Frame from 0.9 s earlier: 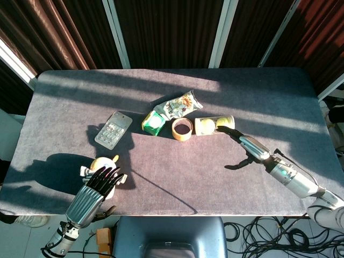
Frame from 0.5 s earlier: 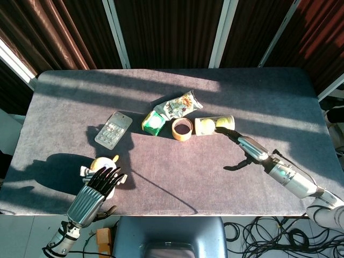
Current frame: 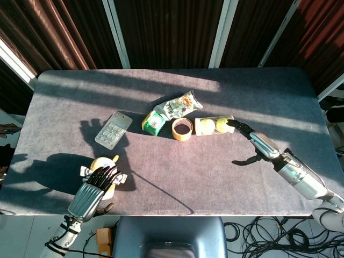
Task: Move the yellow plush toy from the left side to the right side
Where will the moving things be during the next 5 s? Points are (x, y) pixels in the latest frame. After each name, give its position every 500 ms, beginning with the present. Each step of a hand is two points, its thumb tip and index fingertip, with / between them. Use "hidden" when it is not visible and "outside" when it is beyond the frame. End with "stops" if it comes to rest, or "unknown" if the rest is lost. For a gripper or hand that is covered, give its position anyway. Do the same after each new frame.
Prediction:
yellow plush toy: (102, 178) (102, 178) (97, 177) (96, 176) (117, 158) (142, 158) (154, 169) (150, 174) (153, 177) stops
left robot hand: (113, 203)/(121, 171) (106, 202)/(116, 169) (102, 195)/(107, 164) (101, 191)/(104, 168) (121, 176)/(125, 153) (146, 176)/(149, 150) (159, 186)/(163, 152) (160, 186)/(163, 153) (126, 186)/(130, 154) (71, 200)/(69, 164) (47, 208)/(40, 170)
right robot hand: (232, 162)/(226, 123) (249, 167)/(247, 127) (264, 191)/(261, 154) (278, 201)/(277, 163) (282, 205)/(280, 168) (285, 207)/(285, 170) (288, 209)/(287, 171) (288, 210)/(287, 171) (287, 209)/(285, 170) (269, 199)/(264, 161) (222, 187)/(208, 151)

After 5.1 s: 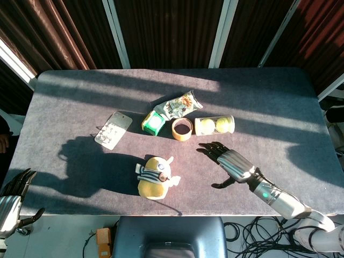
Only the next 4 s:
yellow plush toy: (155, 178) (155, 178) (153, 177) (160, 169) (190, 163) (240, 168) (233, 161) (246, 169) (245, 167)
left robot hand: (44, 209)/(37, 171) (41, 209)/(33, 172) (38, 210)/(28, 173) (39, 210)/(31, 173) (40, 211)/(32, 173) (41, 211)/(34, 174) (43, 212)/(37, 175) (36, 210)/(26, 173) (29, 210)/(16, 174)
right robot hand: (211, 185)/(196, 149) (177, 190)/(160, 156) (164, 191)/(149, 160) (173, 177)/(161, 153) (201, 175)/(190, 149) (249, 184)/(240, 156) (256, 183)/(252, 148) (289, 197)/(299, 160) (288, 199)/(297, 161)

